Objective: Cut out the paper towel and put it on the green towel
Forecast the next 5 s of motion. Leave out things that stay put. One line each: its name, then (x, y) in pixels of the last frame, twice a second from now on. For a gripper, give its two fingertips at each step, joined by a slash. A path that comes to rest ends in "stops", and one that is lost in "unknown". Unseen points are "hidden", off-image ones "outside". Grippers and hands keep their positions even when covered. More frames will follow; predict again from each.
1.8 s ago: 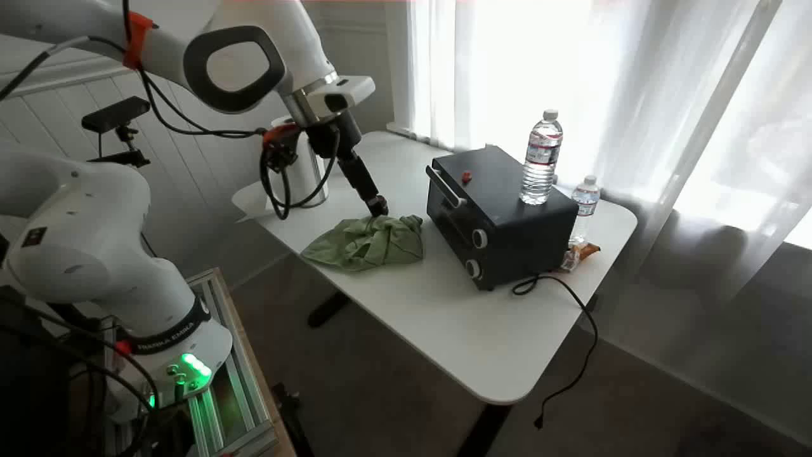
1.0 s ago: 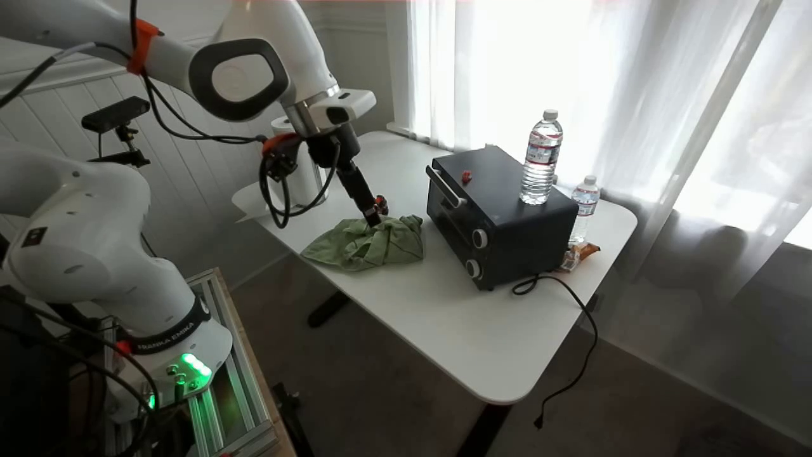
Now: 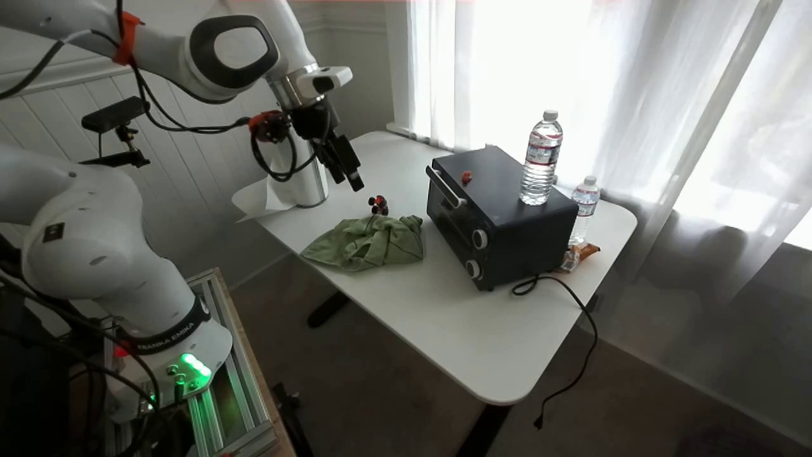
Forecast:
gripper: (359, 187)/(342, 181) (330, 167)/(307, 167) (292, 166)/(265, 164) (291, 165)/(262, 163) (290, 172)/(260, 170) (285, 175)/(255, 172) (285, 178)/(256, 172) (288, 178)/(261, 172) (289, 177)/(267, 171) (287, 179)/(279, 178) (286, 177)/(286, 177)

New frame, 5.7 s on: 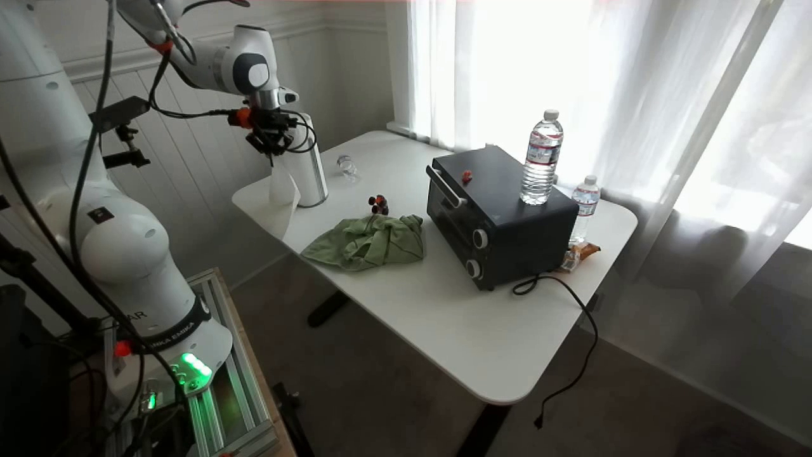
white paper towel sheet: (277, 201) (283, 201) (291, 202) (296, 209) (296, 215) (296, 216) (297, 215) (297, 215) (297, 215) (295, 218) (294, 222)
gripper: (275, 166)/(275, 165) (279, 155)/(279, 155) (298, 159)/(298, 159) (310, 173)/(310, 173) (314, 184)/(313, 184) (315, 188)/(315, 188) (313, 189)/(313, 189) (312, 192)/(312, 192) (312, 193)/(312, 193) (313, 195)/(313, 195) (317, 213)/(317, 213)

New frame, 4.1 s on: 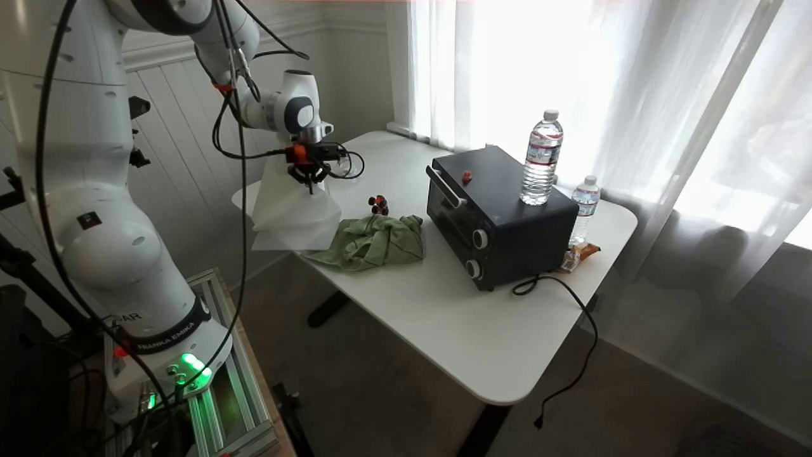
white paper towel sheet: (297, 215) (295, 219) (294, 223) (295, 226) (303, 230) (309, 237) (313, 242) (316, 245) (313, 249) (310, 256) (321, 260)
gripper: (313, 193)/(312, 193) (313, 195)/(313, 195) (318, 216)/(317, 216) (329, 218)/(329, 218) (334, 201)/(333, 201) (326, 199)/(326, 199) (327, 200)/(327, 200) (331, 200)/(331, 200) (331, 206)/(330, 206) (328, 220)/(328, 220) (340, 217)/(340, 217)

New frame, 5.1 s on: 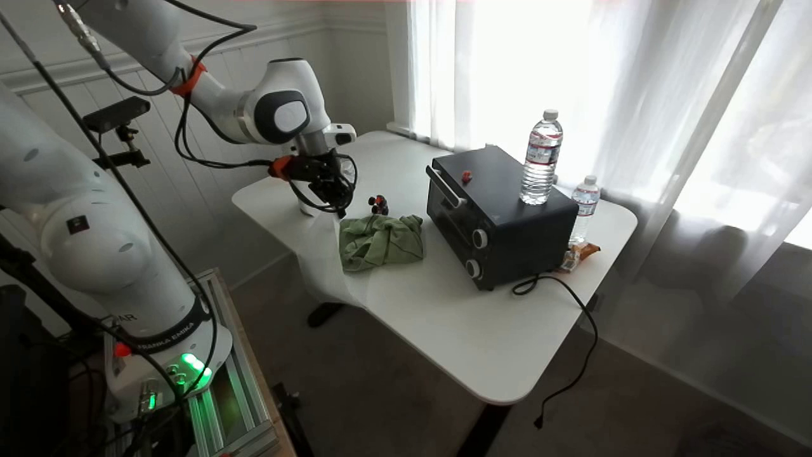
white paper towel sheet: (325, 260) (325, 260) (325, 264) (326, 269) (336, 294) (341, 297) (343, 304) (346, 313) (353, 320) (350, 340) (351, 365)
gripper: (342, 216)/(342, 216) (343, 216)/(343, 216) (343, 216)/(343, 216) (349, 230)/(349, 230) (363, 270)/(362, 269) (367, 271)/(367, 271) (369, 298)/(369, 298) (373, 312)/(373, 312) (379, 319)/(378, 319) (371, 350)/(371, 349) (374, 375)/(374, 375)

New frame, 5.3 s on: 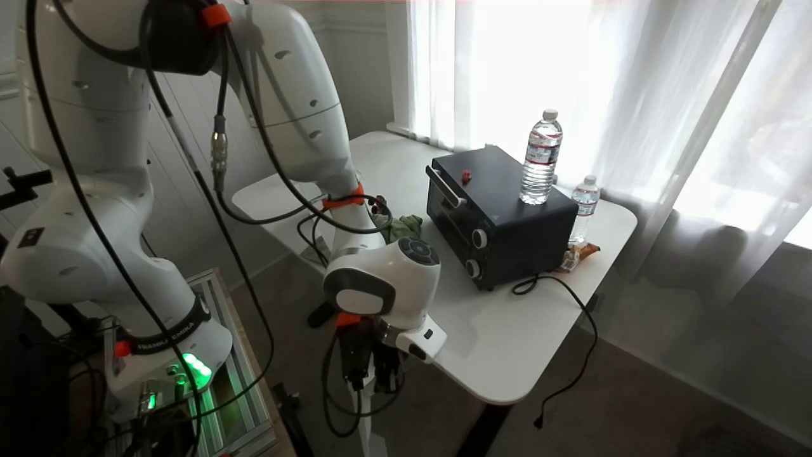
white paper towel sheet: (365, 396) (380, 401) (385, 378) (397, 336) (402, 314) (408, 291) (435, 240) (420, 235) (411, 233) stops
gripper: (379, 390)/(379, 389) (388, 387)/(388, 386) (381, 341)/(381, 340) (404, 276)/(403, 275) (404, 236)/(403, 236) (408, 229)/(408, 229) (431, 180)/(430, 180) (412, 176)/(412, 176) (403, 177)/(402, 177) (413, 180)/(400, 180) (420, 154)/(391, 158)

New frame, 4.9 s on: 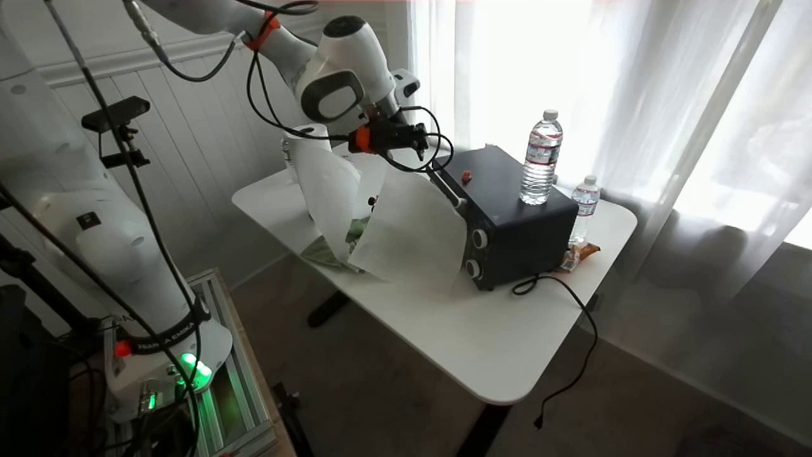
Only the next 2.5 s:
gripper: (421, 159)/(393, 161) (404, 138)/(370, 142) (375, 132)/(341, 134) (344, 136)/(310, 133) stops

